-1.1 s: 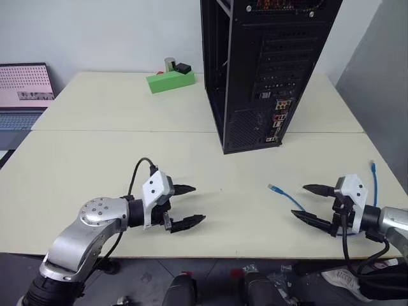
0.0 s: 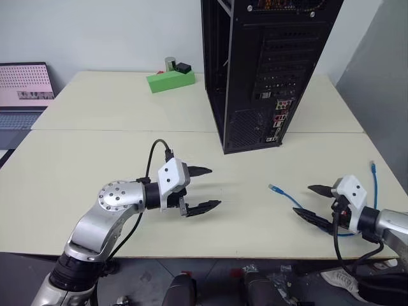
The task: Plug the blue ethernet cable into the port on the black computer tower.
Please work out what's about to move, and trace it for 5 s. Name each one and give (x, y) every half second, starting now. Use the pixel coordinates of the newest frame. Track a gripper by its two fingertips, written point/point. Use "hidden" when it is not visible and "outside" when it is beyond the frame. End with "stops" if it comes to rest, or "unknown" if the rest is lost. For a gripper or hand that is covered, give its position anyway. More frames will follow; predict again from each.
blue ethernet cable: (335, 207) (335, 207) (335, 207) (320, 208) (303, 209) (302, 210) (302, 209) (302, 206) stops
left gripper: (212, 171)/(221, 201) (219, 176)/(225, 208) (222, 184)/(226, 217) (227, 189)/(229, 220) (232, 193)/(232, 218) (232, 199)/(231, 210) (233, 198)/(231, 204) (235, 192)/(233, 198) (238, 187)/(235, 194) (238, 186)/(234, 194) (238, 183)/(234, 193)
right gripper: (308, 187)/(293, 208) (294, 188)/(285, 202) (283, 190)/(280, 196) (262, 195)/(260, 200) (241, 201)/(240, 206) (238, 202)/(237, 207) (241, 199)/(239, 206) (248, 191)/(244, 203) (248, 187)/(244, 201) (244, 188)/(241, 196) (241, 187)/(240, 192)

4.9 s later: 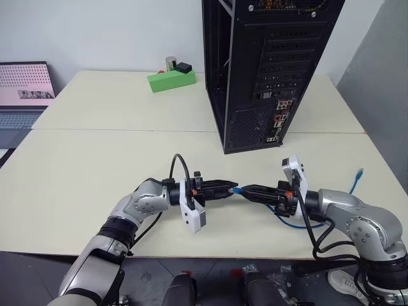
blue ethernet cable: (302, 203) (303, 202) (315, 184) (324, 171) (325, 171) (325, 171) (324, 171) (324, 171) (320, 169) (318, 168) (317, 167)
left gripper: (238, 184)/(234, 193) (235, 178)/(234, 194) (233, 152)/(243, 177) (232, 133)/(252, 149) (235, 131)/(255, 148) stops
right gripper: (241, 187)/(240, 193) (243, 185)/(242, 190) (275, 147)/(273, 152) (282, 123)/(279, 126) (284, 121)/(281, 125) (285, 120)/(282, 124) (284, 120)/(280, 123) (283, 120)/(280, 123) (280, 120)/(277, 123) (277, 118)/(274, 121) (277, 117)/(273, 120)

